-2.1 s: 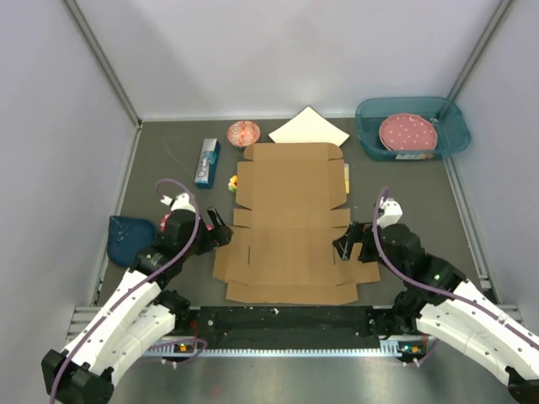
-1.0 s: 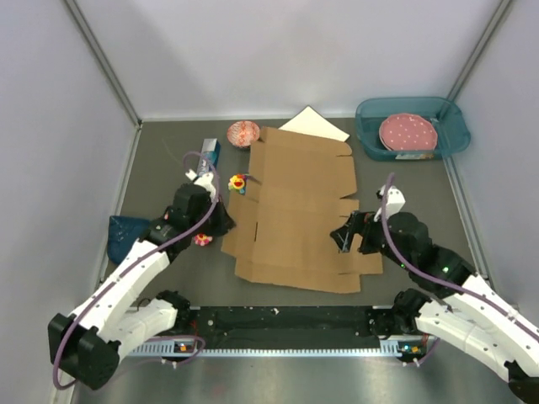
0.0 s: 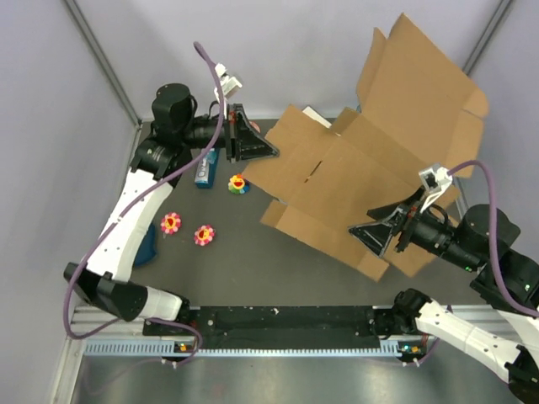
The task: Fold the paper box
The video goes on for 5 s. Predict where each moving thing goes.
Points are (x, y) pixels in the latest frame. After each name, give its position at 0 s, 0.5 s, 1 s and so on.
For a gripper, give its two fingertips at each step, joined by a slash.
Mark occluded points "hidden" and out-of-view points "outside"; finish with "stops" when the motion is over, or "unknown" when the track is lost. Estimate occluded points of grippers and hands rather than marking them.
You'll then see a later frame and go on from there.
brown cardboard box blank: (375, 162) (334, 264) (334, 265) (334, 265) (334, 265) (326, 249) (289, 171) (317, 186) (332, 194) (327, 214) (320, 234)
robot's left gripper: (278, 150)/(278, 150) (256, 162)/(268, 159) (239, 233)/(258, 222) (245, 276)/(263, 261) (261, 282)/(271, 274) (270, 267)/(270, 267) (263, 152)/(263, 152) (276, 159)/(276, 159) (268, 157)/(268, 157) (262, 162)/(271, 160) (224, 220)/(242, 209)
robot's right gripper: (348, 225)/(368, 210) (351, 230)/(369, 213) (341, 232)/(362, 219) (336, 234)/(357, 223) (332, 237)/(354, 227) (333, 236)/(354, 227) (349, 216)/(367, 198) (361, 231)/(372, 205) (363, 247)/(367, 215) (355, 254)/(361, 223) (337, 245)/(350, 222)

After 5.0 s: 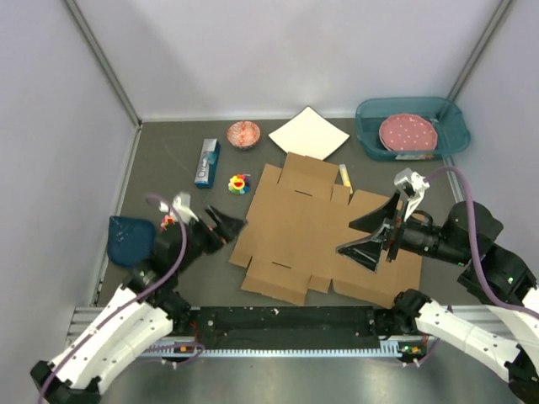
brown cardboard box blank: (320, 235) (320, 235) (320, 235) (321, 234) (318, 225) (294, 180) (282, 149) (332, 183) (356, 215) (340, 229) (339, 230)
robot's left gripper: (227, 231)/(244, 219) (242, 291)/(261, 274) (238, 303)/(257, 286) (250, 295)/(264, 280) (263, 278)/(263, 278) (230, 207)/(230, 207) (279, 145)/(279, 145) (272, 202)/(272, 202) (274, 184)/(277, 184) (220, 181)/(243, 177) (229, 223)/(247, 214)
robot's right gripper: (336, 245)/(349, 222) (330, 243)/(343, 224) (331, 245)/(344, 226) (331, 245)/(344, 227) (331, 246)/(344, 227) (347, 238)/(360, 216) (361, 238)/(373, 212) (419, 268)/(416, 221) (386, 269)/(386, 230) (358, 256)/(368, 227) (339, 249)/(354, 231)

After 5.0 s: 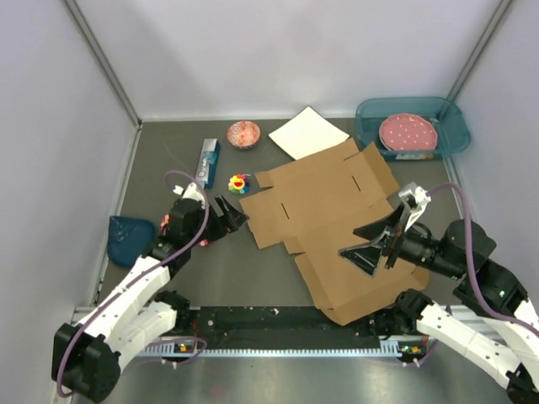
brown cardboard box blank: (339, 230) (339, 230) (339, 230) (339, 230) (339, 230) (339, 231) (330, 220) (311, 192) (320, 209) (329, 222) (317, 229)
robot's left gripper: (229, 225)/(246, 216) (232, 227)/(250, 217) (233, 228)/(250, 218) (222, 231)/(238, 217) (232, 243)/(248, 231) (256, 226)/(265, 220) (263, 215)/(263, 215) (247, 168)/(247, 168) (261, 189)/(261, 189) (264, 179)/(264, 179) (251, 162)/(254, 162)
robot's right gripper: (339, 248)/(354, 229) (341, 249)/(357, 233) (339, 246)/(356, 232) (338, 243)/(357, 230) (335, 242)/(354, 230) (334, 241)/(354, 230) (342, 235)/(362, 223) (359, 228)/(377, 211) (361, 234)/(378, 215) (351, 242)/(367, 227) (328, 257)/(347, 253)

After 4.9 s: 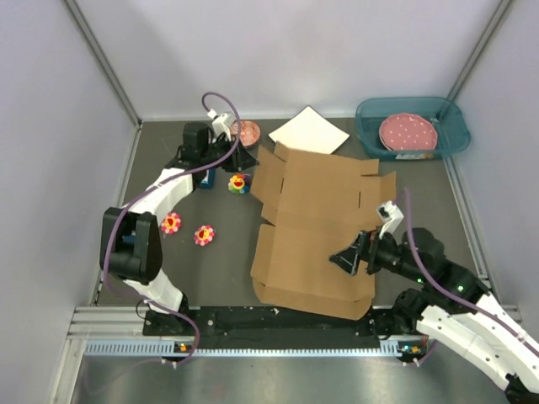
brown cardboard box blank: (318, 229) (317, 229) (317, 229) (317, 229) (318, 229) (326, 229) (299, 242) (296, 250) (298, 247) stops
robot's left gripper: (255, 162)/(258, 162) (236, 186)/(241, 185) (224, 199)/(241, 191) (234, 183)/(251, 177) (245, 192)/(259, 188) (258, 190)/(258, 190) (239, 194)/(239, 194) (241, 210)/(241, 210) stops
robot's right gripper: (330, 256)/(349, 250) (326, 247)/(347, 245) (317, 209)/(343, 211) (310, 222)/(334, 220) (310, 231)/(333, 228) (314, 229)/(337, 225) (313, 208)/(338, 201) (303, 196)/(330, 185) (297, 190)/(321, 172) (293, 168)/(315, 153) (285, 170)/(303, 155)

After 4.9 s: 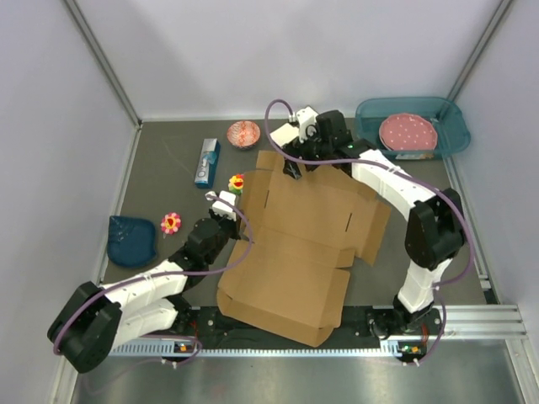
brown cardboard box blank: (299, 245) (298, 245) (299, 250) (300, 251) (296, 259) (292, 270) (298, 267) (290, 268) (276, 265) (282, 279) (291, 292)
robot's left gripper: (242, 210)/(242, 210) (241, 211)/(241, 211) (239, 213)/(239, 213) (238, 215)/(238, 215) (238, 214)/(238, 214) (240, 216)/(240, 216) (241, 215)/(241, 215) (237, 212)/(240, 213) (227, 197)/(239, 197) (211, 204)/(232, 202) (225, 212)/(239, 211)
robot's right gripper: (285, 170)/(303, 155) (292, 163)/(298, 159) (288, 173)/(297, 166) (286, 173)/(294, 167) (286, 177)/(287, 175) (293, 188)/(293, 188) (293, 194)/(298, 190) (295, 192)/(296, 192) (301, 193)/(301, 193) (307, 208)/(307, 208) (308, 216)/(308, 216)

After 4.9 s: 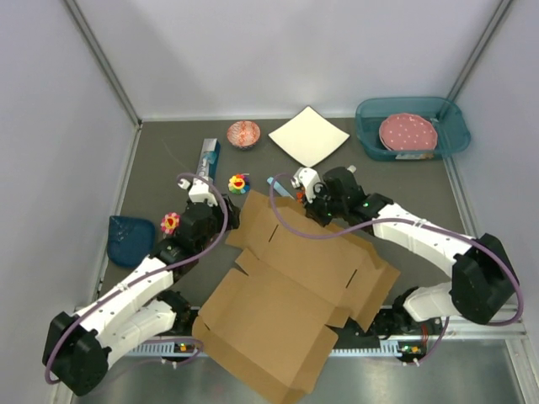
brown cardboard box blank: (291, 292) (292, 292) (292, 292) (292, 292) (292, 294) (292, 297) (291, 299) (291, 300) (291, 299) (301, 272) (306, 276)
robot's left gripper: (220, 210)/(238, 208) (235, 234)/(245, 235) (234, 255)/(240, 254) (254, 258)/(256, 259) (266, 277)/(271, 280) (262, 239)/(278, 247) (243, 196)/(255, 196) (270, 196)/(271, 197) (271, 216)/(271, 216) (232, 200)/(238, 199) (232, 212)/(240, 210)
robot's right gripper: (306, 214)/(306, 214) (309, 215)/(309, 215) (308, 215)/(308, 215) (307, 216)/(307, 216) (306, 218)/(306, 218) (306, 218)/(306, 218) (302, 221)/(302, 221) (302, 222)/(302, 222) (302, 220)/(302, 220) (300, 201)/(300, 201) (303, 214)/(303, 214)

